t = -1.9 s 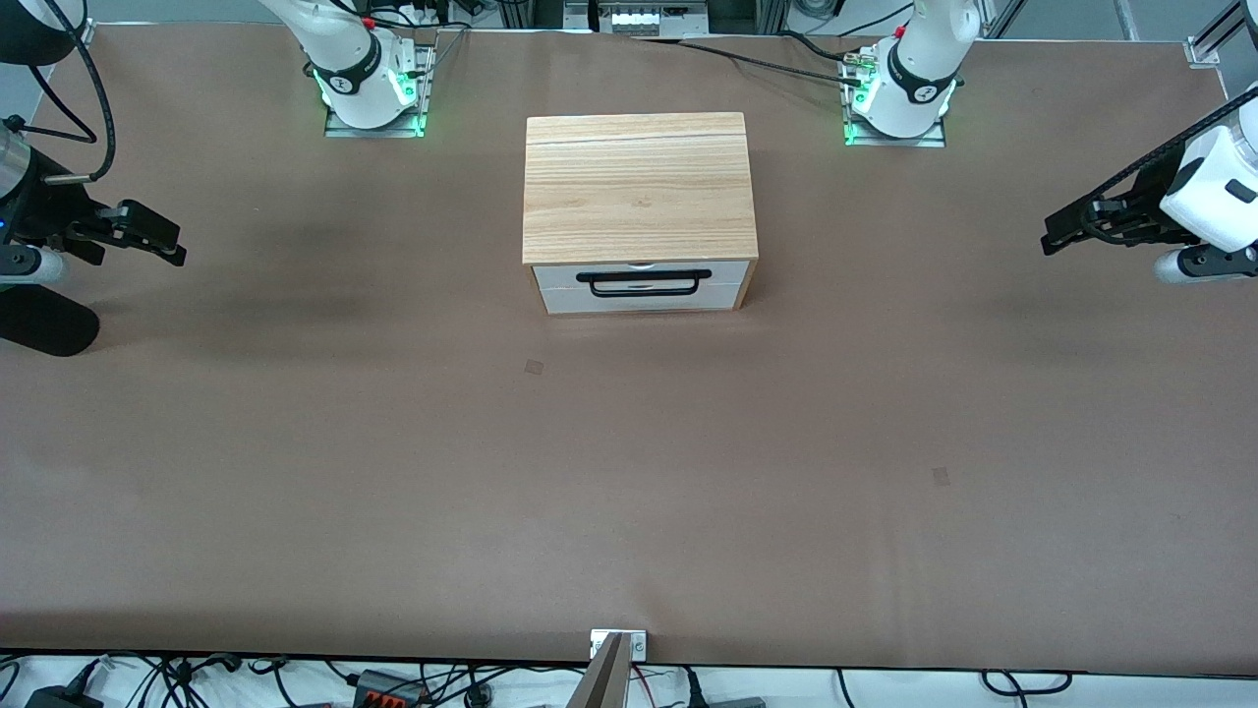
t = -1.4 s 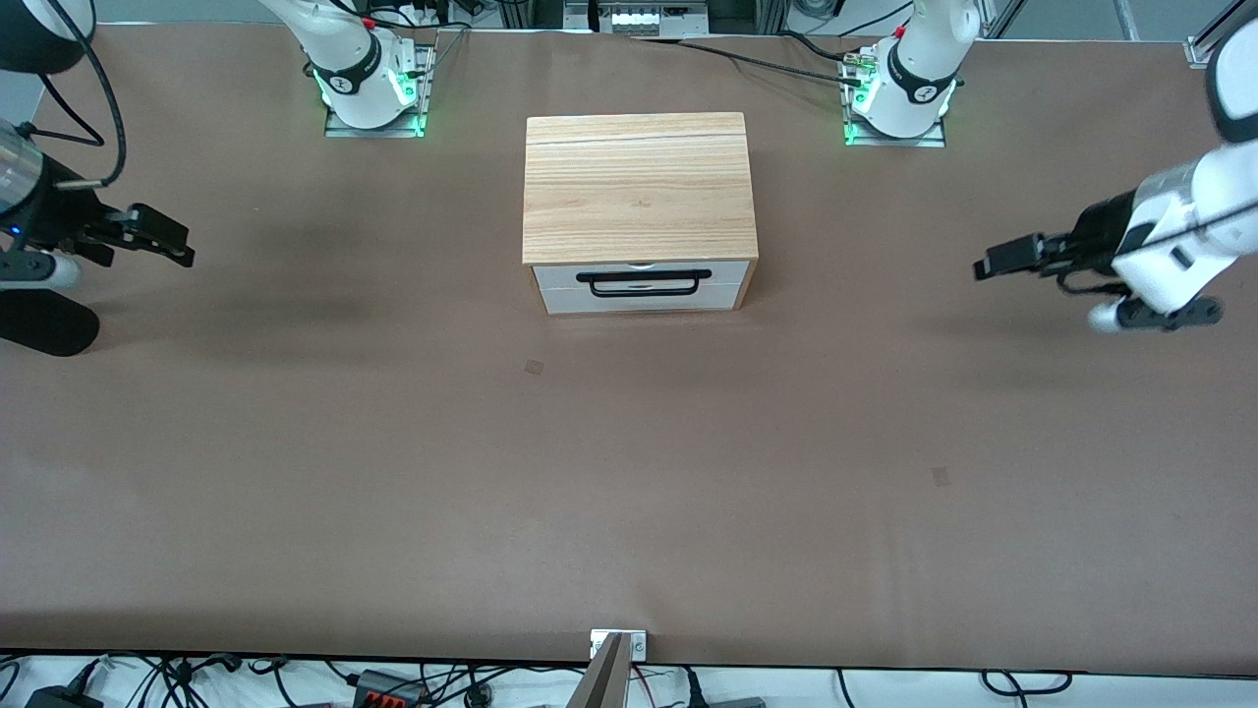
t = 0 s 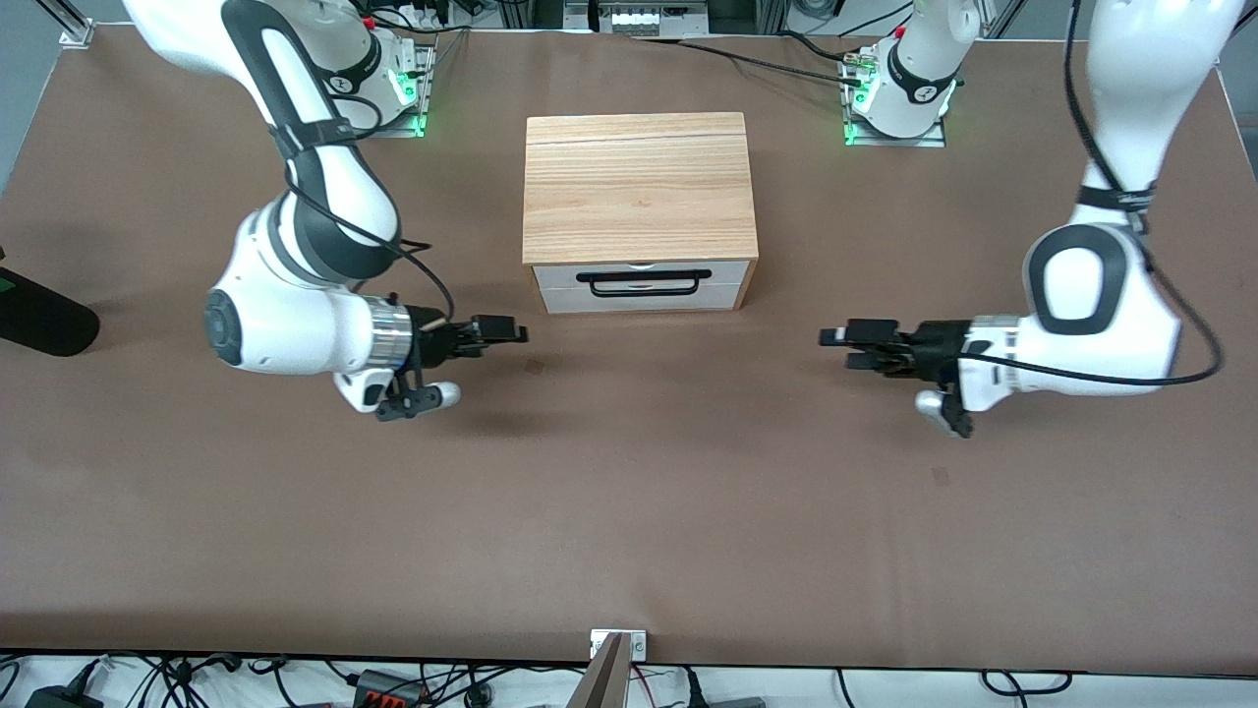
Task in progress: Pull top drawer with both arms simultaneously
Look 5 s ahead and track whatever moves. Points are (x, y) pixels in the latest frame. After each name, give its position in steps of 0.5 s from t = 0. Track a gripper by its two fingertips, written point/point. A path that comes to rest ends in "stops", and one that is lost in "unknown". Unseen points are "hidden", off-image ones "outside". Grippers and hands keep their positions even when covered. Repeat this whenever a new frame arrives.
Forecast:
wooden top drawer with white front and black handle: (641, 210) (641, 210) (641, 210) (641, 210) (641, 210) (641, 210) (641, 210) (641, 210) (641, 212) (641, 222) (641, 238)
robot's left gripper: (817, 338)/(841, 360) (763, 315)/(771, 338) (731, 298)/(730, 322) (710, 292)/(703, 312) (690, 286)/(683, 301) (686, 286)/(680, 300) (679, 283)/(675, 292) (677, 284)/(675, 289) (677, 286)/(676, 289) (679, 297)/(677, 301) (680, 320)/(679, 324)
robot's right gripper: (480, 350)/(523, 337) (539, 349)/(570, 336) (578, 335)/(595, 318) (596, 314)/(600, 297) (596, 303)/(599, 284) (605, 295)/(606, 276) (612, 287)/(613, 280) (613, 285)/(613, 281) (613, 286)/(613, 282) (614, 298)/(615, 294) (615, 321)/(615, 316)

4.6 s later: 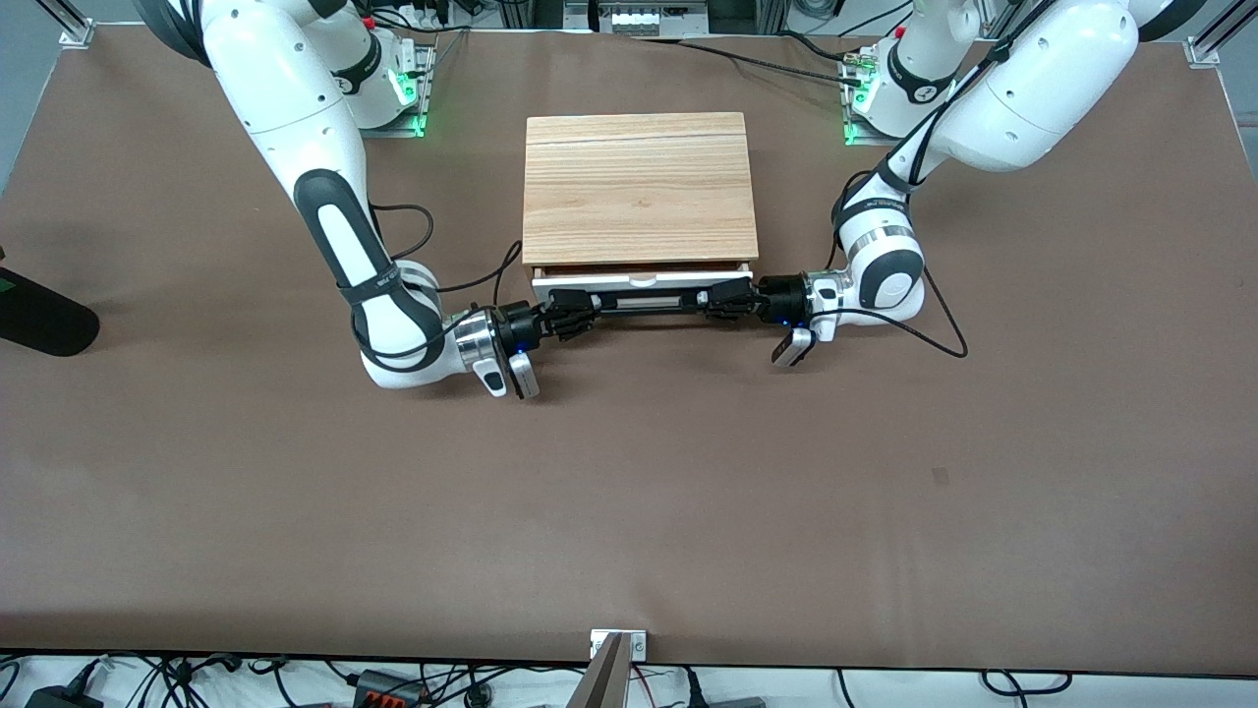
wooden top drawer with white front and black handle: (641, 224) (642, 242) (642, 261) (643, 269) stops
robot's left gripper: (679, 303)/(678, 307) (680, 325)/(679, 330) (682, 344)/(682, 349) (683, 350)/(683, 355) (699, 349)/(695, 371) (732, 370)/(730, 394) (818, 374)/(830, 402) (881, 332)/(903, 367) (975, 282)/(1015, 317) (1050, 263)/(1112, 290) (1092, 266)/(1167, 289)
robot's right gripper: (615, 304)/(615, 300) (616, 326)/(616, 322) (618, 346)/(618, 342) (618, 351)/(618, 347) (605, 385)/(606, 371) (542, 418)/(558, 395) (449, 404)/(477, 384) (362, 361)/(408, 356) (225, 325)/(291, 331) (79, 323)/(153, 330) (57, 311)/(136, 319)

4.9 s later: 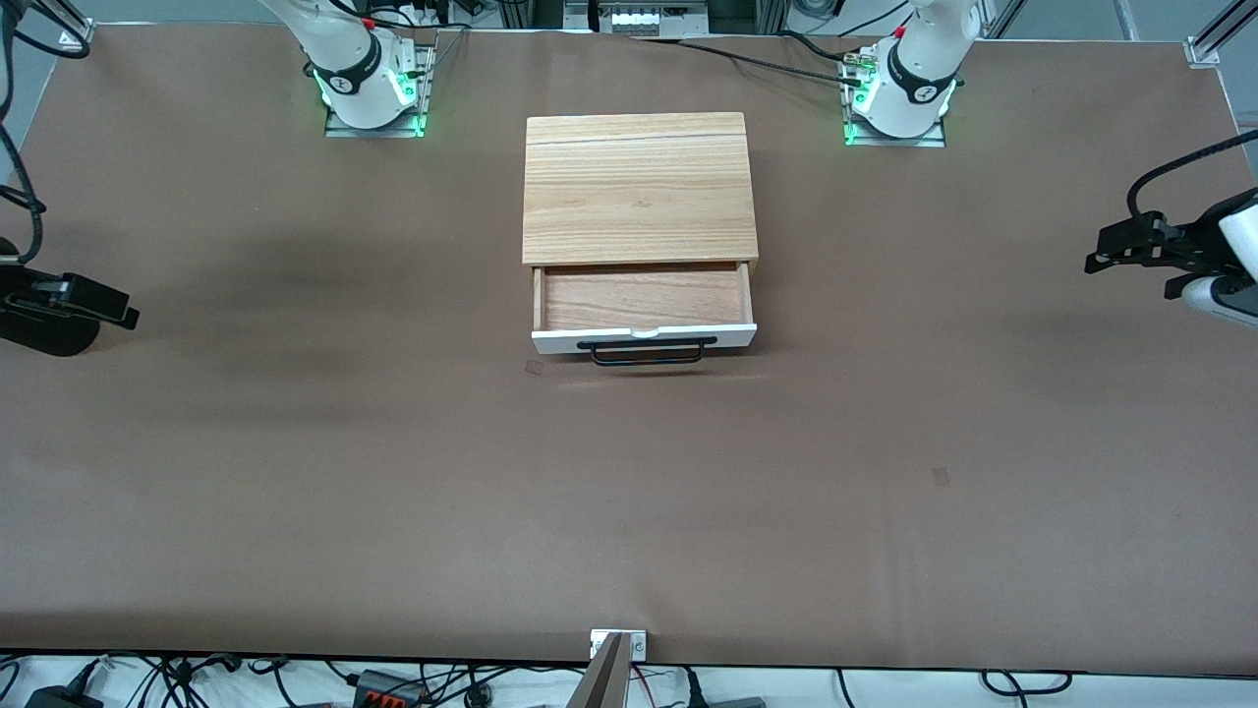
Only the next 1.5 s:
robot's left gripper: (1089, 266)/(1162, 290) (1067, 253)/(1145, 266) stops
robot's right gripper: (52, 312)/(131, 320) (85, 276)/(161, 282) (88, 265)/(164, 271) (92, 263)/(168, 268)

